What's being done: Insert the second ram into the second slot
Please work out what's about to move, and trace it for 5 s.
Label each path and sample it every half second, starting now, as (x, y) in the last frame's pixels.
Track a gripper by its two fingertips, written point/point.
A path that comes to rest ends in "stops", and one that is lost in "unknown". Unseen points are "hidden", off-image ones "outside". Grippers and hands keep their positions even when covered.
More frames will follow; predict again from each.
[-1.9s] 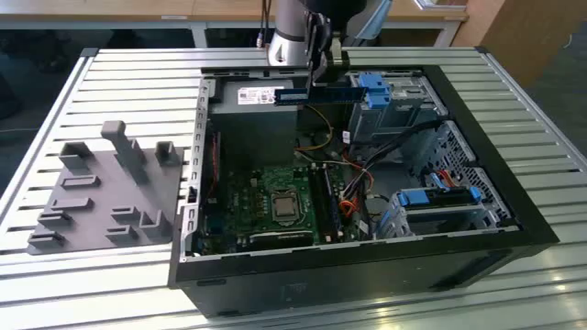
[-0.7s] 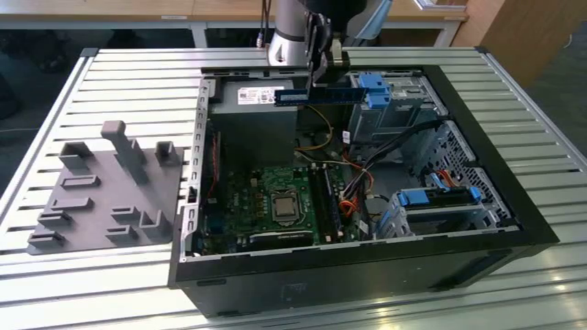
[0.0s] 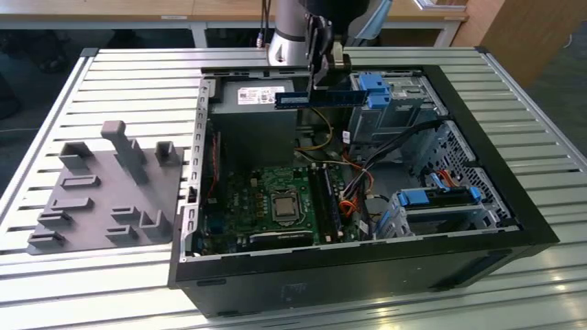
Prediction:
blue RAM stick: (321, 99) (323, 104) (324, 108) (324, 108) (324, 109) (324, 110) (325, 111) (325, 112) (325, 114) stops
gripper: (313, 107)/(314, 109) (315, 113)/(315, 115) (316, 117)/(316, 119) (316, 118)/(316, 119) (316, 118)/(316, 120) (316, 119)/(316, 121) (316, 120)/(316, 121) stops

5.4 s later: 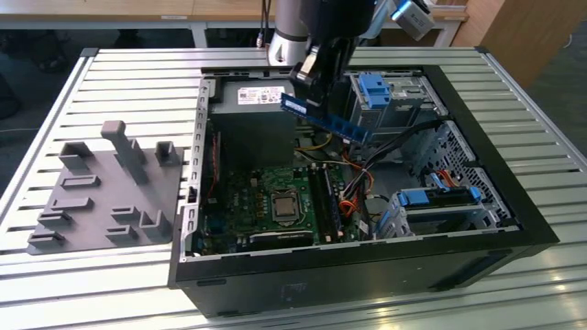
blue RAM stick: (325, 119) (324, 121) (324, 123) (323, 124) (322, 126) (321, 128) (321, 130) (320, 132) (319, 134) (318, 137) (316, 139)
gripper: (316, 125)/(315, 126) (316, 126)/(315, 127) (316, 126)/(314, 128) (316, 128)/(314, 129) (316, 129)/(314, 130) (315, 130)/(314, 131) (315, 132)/(313, 133) (315, 133)/(313, 134) stops

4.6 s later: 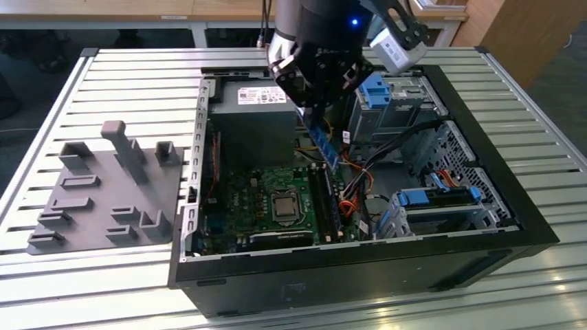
blue RAM stick: (317, 138) (316, 140) (316, 142) (318, 145) (319, 147) (320, 149) (321, 153) (320, 157) (321, 163) (322, 169) (323, 174)
gripper: (314, 136)/(311, 136) (313, 137)/(311, 137) (312, 138)/(310, 138) (314, 140)/(312, 140) (318, 141)/(316, 142) (318, 142)/(316, 142) (318, 145)/(316, 146) (319, 149)/(316, 150) (321, 154)/(319, 155) (322, 158)/(319, 158) (322, 163)/(320, 163)

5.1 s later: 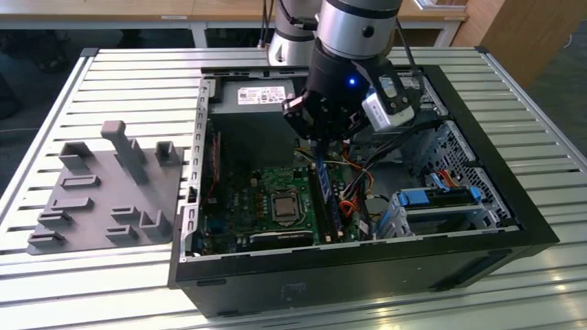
blue RAM stick: (323, 175) (323, 180) (323, 185) (323, 188) (323, 192) (323, 194) (323, 196) (323, 196) (324, 197) (324, 199) (324, 202)
gripper: (322, 164)/(320, 164) (323, 171)/(321, 171) (323, 175)/(321, 175) (324, 178)/(322, 178) (324, 181)/(322, 181) (324, 185)/(322, 185) (324, 188)/(322, 188) stops

